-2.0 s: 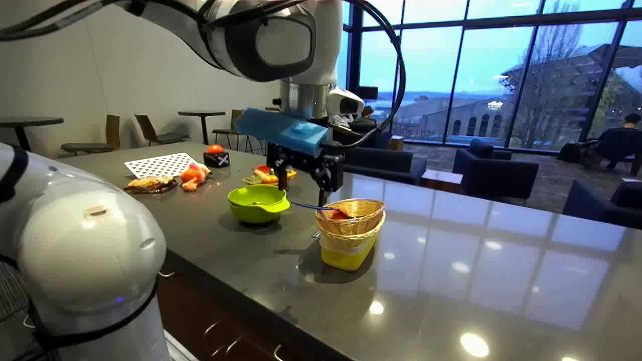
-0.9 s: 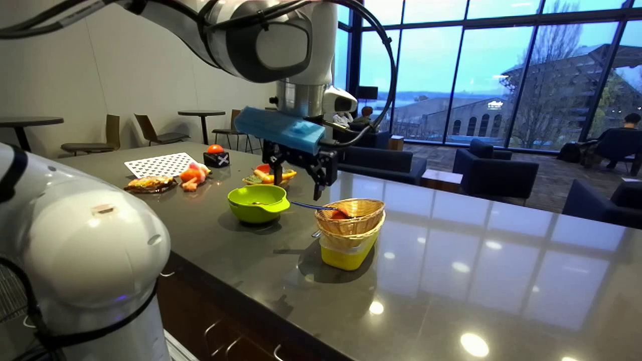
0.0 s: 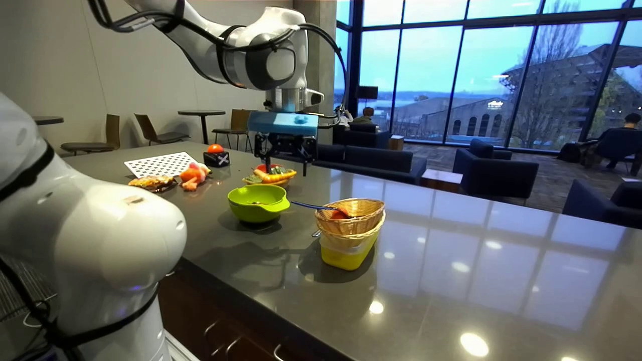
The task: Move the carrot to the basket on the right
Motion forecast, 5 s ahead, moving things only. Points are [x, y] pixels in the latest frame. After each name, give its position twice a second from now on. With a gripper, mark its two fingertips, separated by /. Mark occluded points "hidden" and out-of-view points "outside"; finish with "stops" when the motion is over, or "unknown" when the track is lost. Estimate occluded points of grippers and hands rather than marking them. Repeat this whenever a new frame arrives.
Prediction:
gripper: [304, 176]/[271, 174] [294, 172]/[263, 174] [286, 169]/[258, 174] [280, 168]/[253, 174] [278, 166]/[254, 174] [272, 156]/[248, 164] [265, 154]/[242, 162] [265, 154]/[242, 162] [265, 151]/[242, 160] [262, 149]/[242, 158] [267, 156]/[247, 164]

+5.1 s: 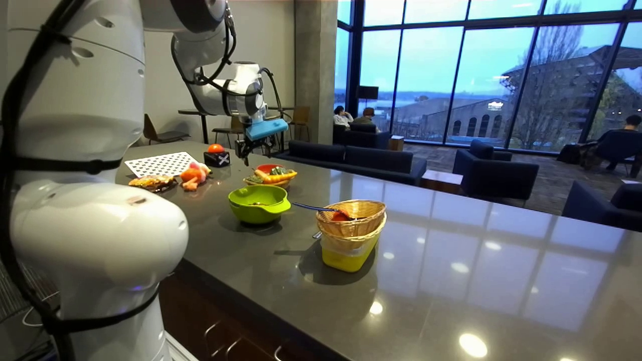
gripper: [268, 157]/[248, 165] [275, 164]/[255, 171] [278, 167]/[259, 172] [284, 169]/[263, 173] [284, 175]/[262, 175] [283, 177]/[261, 175] [281, 175]/[259, 174] [277, 172]/[255, 172] [277, 173]/[255, 176] [283, 171]/[264, 175] [275, 170]/[261, 175]

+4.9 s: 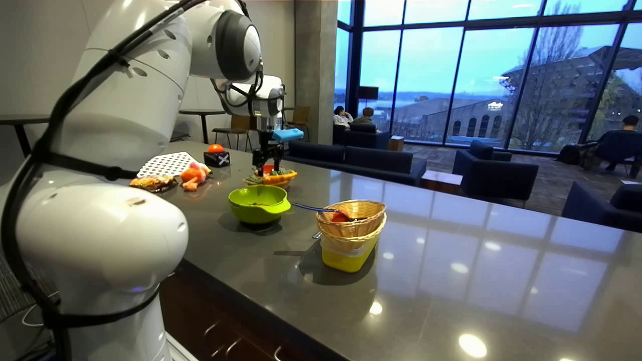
orange carrot with green leaves: [276, 178] [276, 178] [276, 178] [277, 179] [277, 179] [278, 178] [277, 172] [274, 160] [273, 153] [275, 151] [281, 149]
gripper: [276, 170]/[262, 175] [271, 169]/[261, 174] [274, 172]/[266, 177] [276, 176]/[269, 181] [276, 178]/[273, 180] [277, 177]/[275, 179] [277, 171]/[275, 173] [275, 156]/[271, 157] [273, 150]/[266, 151] [277, 149]/[270, 149] [285, 148]/[276, 148]

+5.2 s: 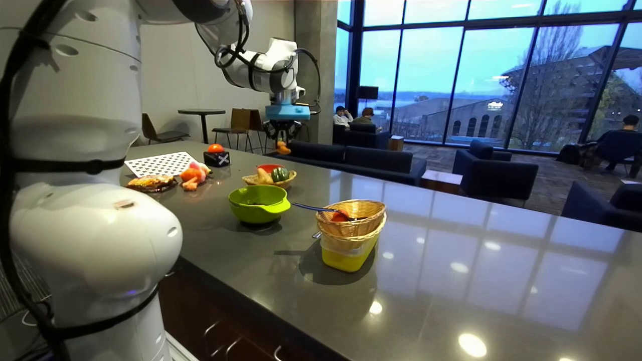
orange carrot with green leaves: [283, 148] [288, 147] [296, 146] [301, 150] [304, 154] [305, 155] [305, 156] [315, 162] [328, 173] [333, 183] [343, 193]
gripper: [286, 147]/[277, 148] [292, 147]/[282, 147] [302, 147]/[292, 145] [306, 151]/[296, 149] [311, 157]/[301, 154] [312, 157]/[302, 154] [312, 158]/[302, 154] [322, 163]/[313, 160] [331, 176]/[322, 172] [339, 186]/[331, 182] [348, 196]/[339, 191]

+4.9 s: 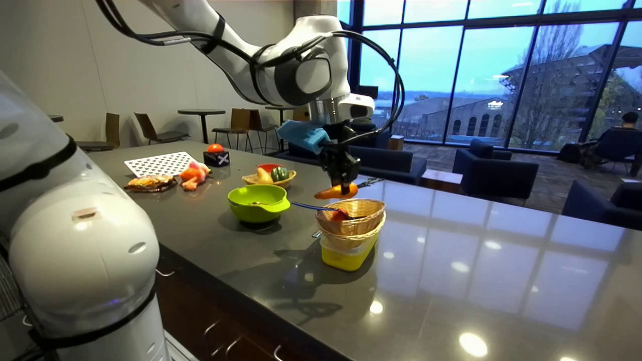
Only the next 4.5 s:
orange carrot with green leaves: [340, 192] [349, 196] [354, 205] [353, 207] stops
gripper: [346, 194]/[337, 189] [356, 199]/[347, 194] [360, 207]/[351, 202] [359, 211]/[350, 205] [359, 211]/[350, 205] [362, 212]/[347, 203] [368, 208]/[344, 196] [353, 191]/[329, 184] [329, 176]/[305, 172] [316, 166]/[293, 163]

